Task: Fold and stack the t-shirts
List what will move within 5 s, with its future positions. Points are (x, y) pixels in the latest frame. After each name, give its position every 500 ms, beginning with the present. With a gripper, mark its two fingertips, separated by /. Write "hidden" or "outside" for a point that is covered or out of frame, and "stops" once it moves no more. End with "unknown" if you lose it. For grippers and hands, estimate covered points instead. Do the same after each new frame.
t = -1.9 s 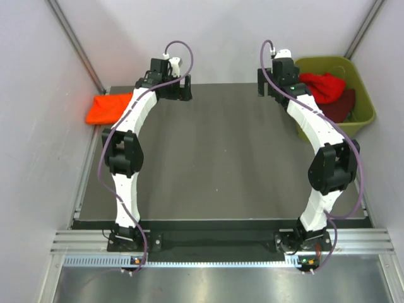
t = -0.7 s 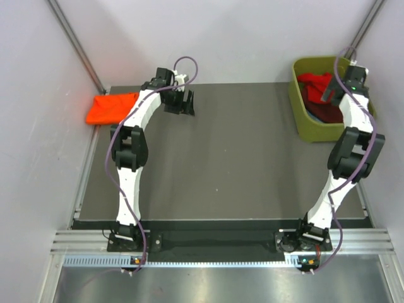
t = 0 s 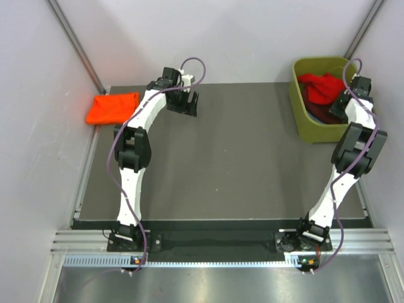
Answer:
dark red t-shirt: (328, 107) (310, 97) (293, 87) (273, 85) (240, 112) (213, 134) (213, 134) (213, 134) (212, 133) (195, 108) (204, 139)
robot's left gripper: (181, 113)/(196, 116) (182, 107)/(198, 110) (180, 113)/(194, 111) (164, 104)/(182, 103) (148, 109)/(167, 107) (146, 117)/(165, 115) (134, 122)/(152, 118) (135, 122)/(152, 118) (146, 129)/(160, 123) (173, 118)/(185, 113) (193, 130)/(193, 130)
robot's right gripper: (331, 115)/(331, 115) (331, 84)/(331, 84) (319, 68)/(319, 68) (260, 50)/(260, 50) (241, 94)/(252, 85) (231, 105)/(240, 99) (196, 127)/(201, 124) (192, 126)/(197, 123) (196, 127)/(196, 127) (201, 84)/(201, 84) (217, 121)/(217, 121)

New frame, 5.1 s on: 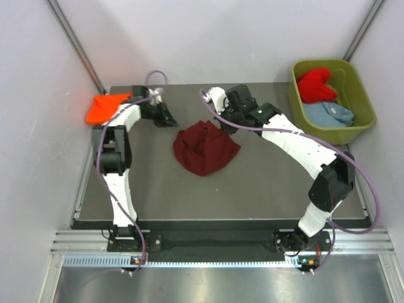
dark red t-shirt: (206, 148) (215, 143) (215, 143) (212, 141) (203, 138) (204, 166) (208, 169) stops
robot's left gripper: (179, 125)/(179, 125) (161, 115)/(169, 111) (175, 135)/(183, 130) (187, 139)/(187, 139) (168, 111)/(168, 111) (159, 135)/(168, 135) (159, 140)/(167, 139) (165, 138)/(167, 137) (159, 136)/(170, 135) (162, 142)/(170, 140) (168, 143)/(168, 143)
robot's right gripper: (224, 126)/(224, 126) (253, 114)/(253, 114) (253, 114)/(253, 114) (254, 114)/(254, 114) (262, 104)/(262, 104) (261, 133)/(270, 126) (240, 116)/(249, 108) (232, 114)/(241, 106) (225, 129)/(234, 120) (228, 147)/(235, 139) (231, 143)/(231, 143)

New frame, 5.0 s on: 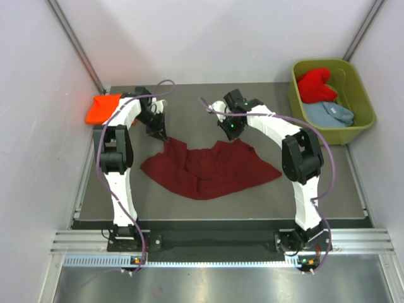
dark red t-shirt: (208, 169) (207, 162) (207, 158) (207, 156) (205, 148) (197, 131) (203, 148) (206, 153) stops
robot's left gripper: (168, 141)/(168, 141) (165, 117)/(165, 117) (161, 118)/(161, 118) (161, 120)/(161, 120) (161, 108)/(161, 108) (157, 98)/(157, 98) (157, 98)/(157, 98) (158, 104)/(158, 104) stops
robot's right gripper: (230, 139)/(230, 139) (233, 104)/(241, 97) (226, 147)/(233, 140) (231, 143)/(231, 143) (227, 114)/(227, 114) (228, 130)/(228, 130) (221, 160)/(225, 151) (220, 153)/(225, 142) (232, 157)/(237, 147) (236, 155)/(240, 150) (236, 159)/(240, 155)

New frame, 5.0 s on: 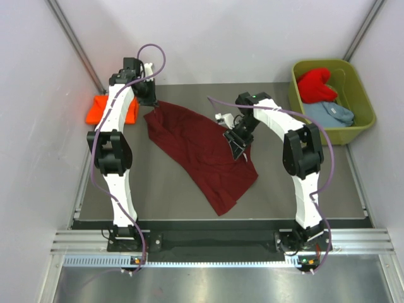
dark red t-shirt: (206, 153) (206, 153) (206, 153) (206, 153) (208, 152) (211, 150) (213, 148) (218, 148) stops
robot's left gripper: (157, 106)/(157, 106) (157, 107)/(157, 107) (161, 108)/(161, 108) (161, 108)/(161, 108) (159, 107)/(159, 107) (154, 112)/(163, 112) (153, 118)/(167, 119) (158, 138)/(168, 138) (163, 141)/(163, 141) (146, 150)/(151, 150) (152, 136)/(159, 136)
robot's right gripper: (236, 159)/(240, 155) (236, 160)/(240, 156) (236, 157)/(239, 155) (237, 156)/(237, 156) (247, 109)/(247, 109) (258, 94)/(258, 94) (270, 89)/(270, 89) (274, 91)/(274, 91) (271, 93)/(271, 93) (271, 88)/(271, 88) (270, 89)/(270, 89)

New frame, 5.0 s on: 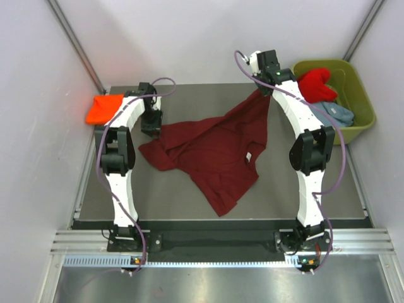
robot's left gripper: (153, 137)/(160, 137) (166, 133)/(166, 133) (160, 105)/(160, 105) (166, 106)/(166, 106) (177, 96)/(177, 96) (202, 108)/(202, 108) (176, 102)/(189, 106) (184, 107)/(193, 105) (186, 107)/(194, 105) (186, 111)/(192, 109) (187, 106)/(192, 104)

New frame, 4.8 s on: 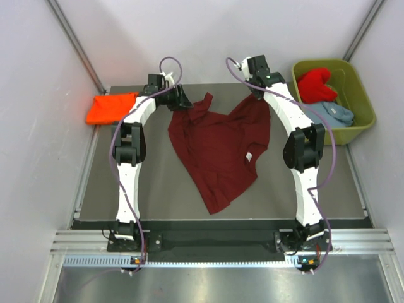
dark red t-shirt: (220, 146) (220, 146) (219, 146) (219, 145) (225, 137) (235, 134) (245, 130) (235, 147) (220, 165) (212, 152) (208, 146)
robot's left gripper: (186, 108)/(192, 106) (188, 105)/(191, 104) (189, 105)/(189, 104) (171, 91)/(171, 91) (156, 71)/(156, 71) (135, 66)/(135, 66) (105, 75)/(105, 75) (96, 70)/(96, 70) (151, 110)/(151, 110) (156, 90)/(156, 90) (148, 92)/(148, 92)
robot's right gripper: (263, 93)/(263, 93) (263, 93)/(263, 93) (263, 93)/(263, 93) (265, 92)/(265, 92) (293, 68)/(293, 68) (343, 57)/(343, 57) outside outside (294, 79)/(294, 79) (271, 73)/(271, 73) (272, 71)/(272, 71)

